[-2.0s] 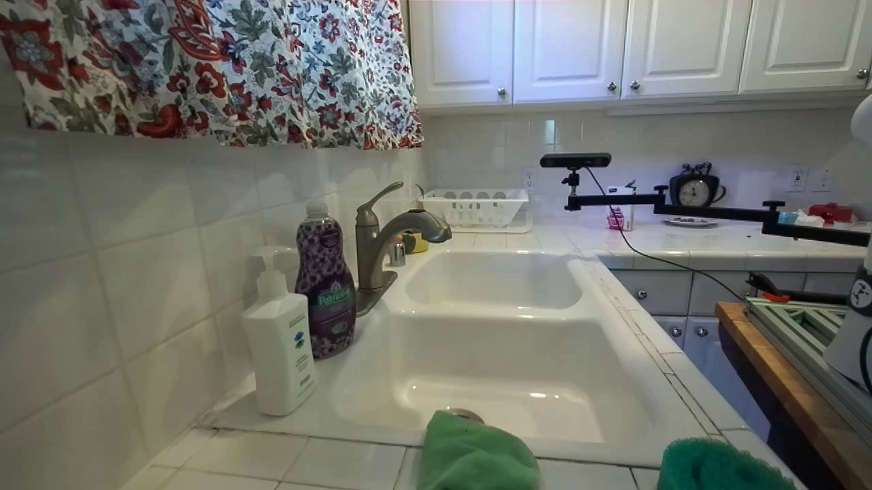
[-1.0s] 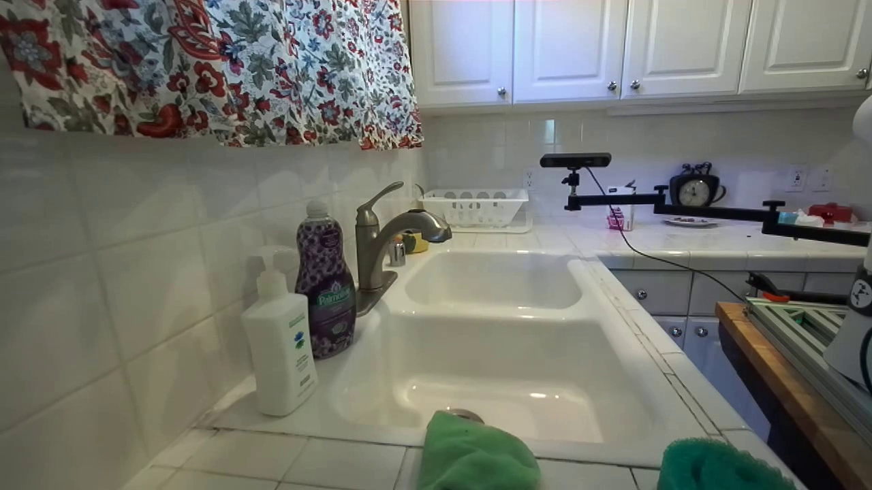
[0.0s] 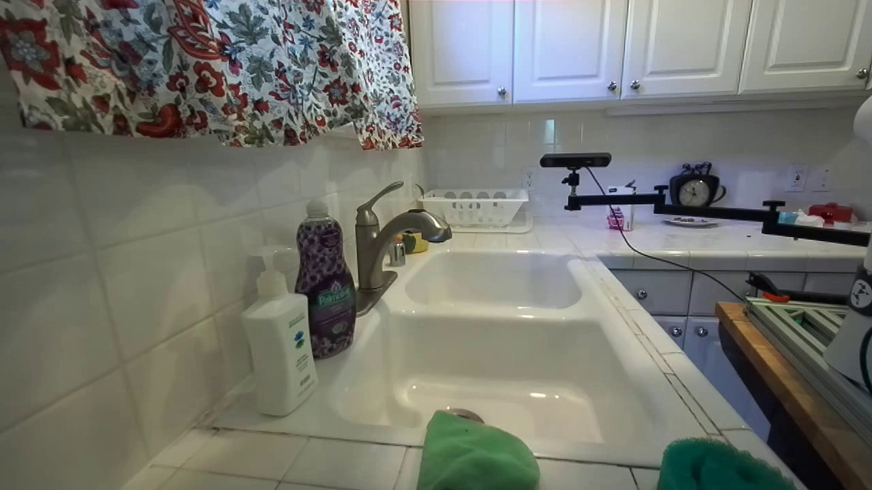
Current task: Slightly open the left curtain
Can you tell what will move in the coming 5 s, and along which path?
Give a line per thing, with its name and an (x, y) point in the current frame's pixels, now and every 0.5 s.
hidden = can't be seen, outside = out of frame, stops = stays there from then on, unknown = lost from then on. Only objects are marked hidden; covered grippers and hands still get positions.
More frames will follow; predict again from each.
floral curtain panel: (177, 67) (172, 67) (165, 66) (158, 65) (151, 64) stops

